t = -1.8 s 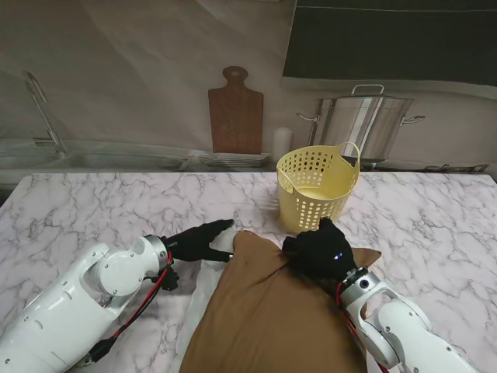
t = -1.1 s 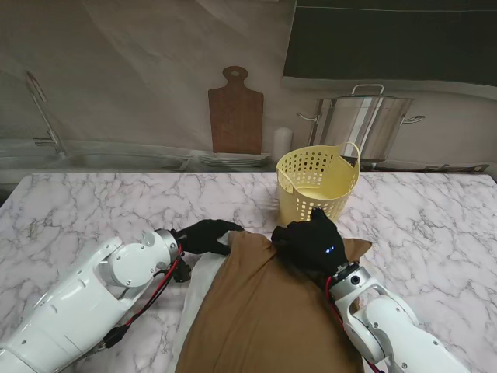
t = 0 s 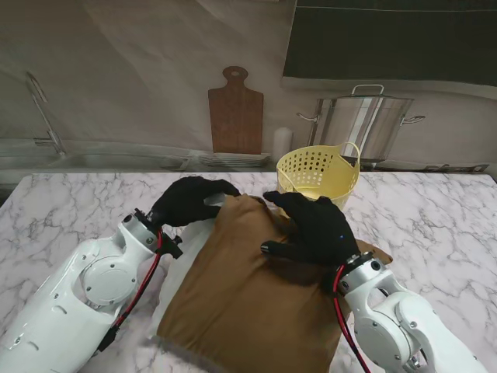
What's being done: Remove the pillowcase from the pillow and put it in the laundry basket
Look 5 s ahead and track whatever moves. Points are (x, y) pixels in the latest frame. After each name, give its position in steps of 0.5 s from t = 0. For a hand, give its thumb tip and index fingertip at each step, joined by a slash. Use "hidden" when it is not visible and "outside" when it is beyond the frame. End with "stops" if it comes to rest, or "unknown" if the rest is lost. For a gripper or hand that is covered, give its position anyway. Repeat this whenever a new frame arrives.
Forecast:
brown pillowcase: (262, 289) (259, 292) (269, 277) (277, 278) (272, 280) (275, 280) (278, 280) (278, 281) (263, 287) (254, 295) (255, 304)
white pillow: (252, 286) (249, 288) (259, 274) (267, 271) (262, 273) (265, 272) (267, 272) (267, 273) (254, 281) (245, 288) (246, 299)
left hand: (221, 211)/(239, 194) (215, 214)/(225, 199) (202, 203)/(209, 191) (200, 198)/(206, 182) (211, 210)/(200, 158) (213, 206)/(208, 170) (215, 202)/(215, 181) (217, 203)/(222, 192) (220, 221)/(228, 201) (231, 243)/(240, 221) (229, 267)/(237, 249)
right hand: (262, 248)/(264, 195) (256, 239)/(255, 218) (260, 223)/(256, 203) (280, 222)/(273, 209) (273, 223)/(265, 209) (280, 221)/(273, 208) (287, 219)/(281, 206) (288, 218)/(284, 206) (270, 223)/(266, 212) (259, 227)/(257, 216) (267, 232)/(268, 215)

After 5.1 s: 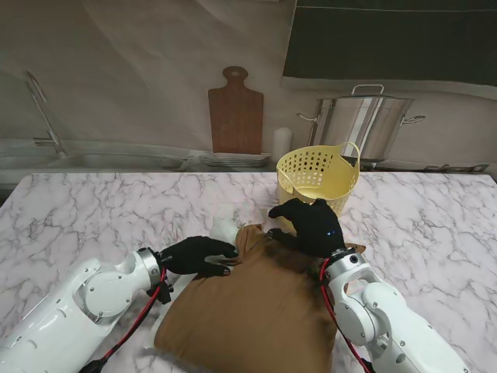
brown pillowcase: (255, 305) (253, 305) (258, 307) (258, 305) (260, 305) (263, 306) (263, 307) (263, 308) (268, 311) (276, 317) (274, 316)
white pillow: (246, 301) (245, 301) (249, 303) (249, 301) (250, 301) (250, 301) (250, 303) (251, 303) (254, 305) (260, 309) (258, 309)
left hand: (229, 271)/(237, 253) (225, 276)/(235, 260) (222, 273)/(234, 259) (203, 268)/(214, 253) (215, 267)/(224, 248) (223, 266)/(238, 240) (227, 277)/(241, 251) (226, 285)/(243, 263) (220, 286)/(246, 269) (221, 290)/(248, 273) (226, 288)/(247, 265)
right hand: (269, 233)/(269, 214) (269, 281)/(263, 246) (304, 273)/(298, 263) (304, 274)/(299, 263) (296, 270)/(291, 260) (295, 269)/(291, 258) (280, 279)/(278, 233) (276, 285)/(270, 246) (294, 279)/(293, 266) (313, 286)/(311, 274) (303, 288)/(298, 275)

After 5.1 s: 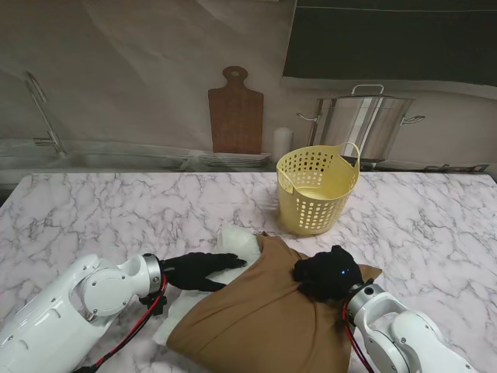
brown pillowcase: (273, 315) (273, 315) (269, 313) (265, 310) (273, 311) (269, 311) (270, 311) (273, 310) (276, 310) stops
left hand: (227, 287)/(246, 263) (245, 277)/(259, 249) (245, 281)/(258, 256) (230, 283)/(243, 264) (235, 285)/(249, 268) (234, 285)/(248, 270) (232, 281)/(245, 265) (219, 278)/(231, 258) (207, 276)/(220, 254) (214, 284)/(228, 261) (217, 298)/(231, 276)
right hand: (299, 288)/(294, 274) (294, 284)/(288, 272) (290, 284)/(283, 264) (285, 299)/(273, 271) (303, 290)/(297, 276) (280, 310)/(274, 254) (281, 335)/(265, 287) (281, 312)/(273, 289) (283, 304)/(276, 285) (279, 310)/(270, 277) (273, 321)/(262, 262)

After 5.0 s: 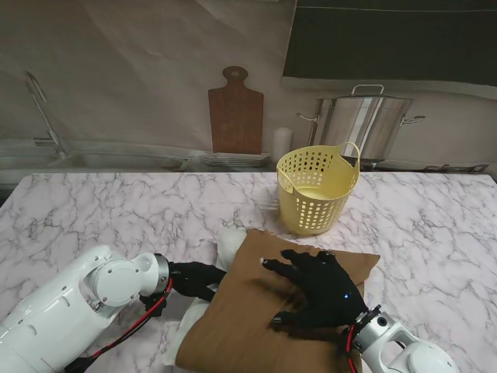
brown pillowcase: (280, 309) (292, 311) (311, 312) (306, 310) (304, 309) (305, 309) (308, 309) (308, 309) (294, 306) (300, 307) (312, 308)
white pillow: (265, 305) (272, 305) (284, 306) (279, 304) (277, 303) (278, 303) (280, 303) (280, 303) (273, 302) (276, 302) (281, 301)
left hand: (217, 298)/(231, 276) (229, 296)/(243, 278) (233, 301)/(247, 282) (228, 284)/(242, 260) (234, 296)/(249, 271) (239, 312)/(256, 290) (239, 312)/(259, 292) (238, 309)/(260, 291) (232, 300)/(246, 279) (238, 296)/(254, 280) (242, 299)/(261, 284)
right hand: (273, 321)/(262, 262) (290, 325)/(278, 317) (319, 326)/(308, 321) (307, 319)/(296, 315) (304, 315)/(294, 312) (309, 314)/(298, 310) (316, 312)/(305, 309) (316, 312)/(304, 303) (278, 321)/(261, 285) (289, 330)/(270, 304) (305, 324)/(293, 320)

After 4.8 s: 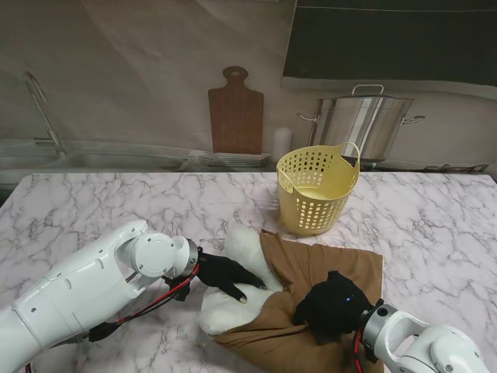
brown pillowcase: (311, 308) (312, 308) (313, 308) (314, 308) (314, 308) (305, 307) (299, 306) (303, 308) (309, 313) (314, 318) (316, 320)
left hand: (245, 300)/(265, 287) (237, 297)/(253, 279) (218, 309)/(245, 269) (212, 319)/(244, 268) (222, 327)/(255, 278) (233, 310)/(256, 285) (244, 293)/(256, 284) (241, 288)/(253, 280) (225, 285)/(241, 273) (209, 281)/(228, 265) (206, 280)/(227, 256)
right hand: (306, 326)/(294, 322) (302, 320)/(290, 316) (301, 320)/(288, 315) (300, 319)/(287, 314) (299, 317)/(287, 313) (289, 323)/(275, 296) (287, 341)/(269, 283) (297, 337)/(275, 290) (303, 332)/(284, 300) (309, 326)/(292, 311) (306, 325)/(291, 318)

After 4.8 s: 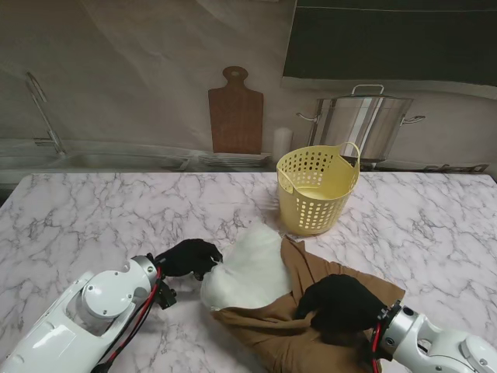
brown pillowcase: (317, 320) (315, 321) (314, 322) (309, 319) (304, 316) (306, 317) (309, 319) (294, 319) (278, 320) (269, 314) (261, 305)
white pillow: (280, 302) (271, 306) (262, 309) (262, 310) (262, 311) (261, 315) (260, 320) (250, 316) (241, 312) (231, 306) (222, 299)
left hand: (200, 279)/(221, 260) (216, 283)/(236, 251) (230, 286)/(251, 242) (233, 288)/(247, 262) (236, 290)/(243, 283) (235, 292)/(241, 286) (233, 294)/(239, 287) (221, 274)/(228, 261) (209, 255)/(216, 236) (209, 255)/(217, 236) (210, 259)/(219, 241)
right hand: (312, 323)/(297, 316) (298, 327)/(281, 320) (284, 330)/(267, 324) (282, 321)/(264, 307) (280, 312)/(260, 290) (293, 329)/(273, 287) (310, 351)/(289, 287) (299, 331)/(282, 288) (288, 311)/(276, 289) (284, 303)/(273, 273) (281, 297)/(270, 253)

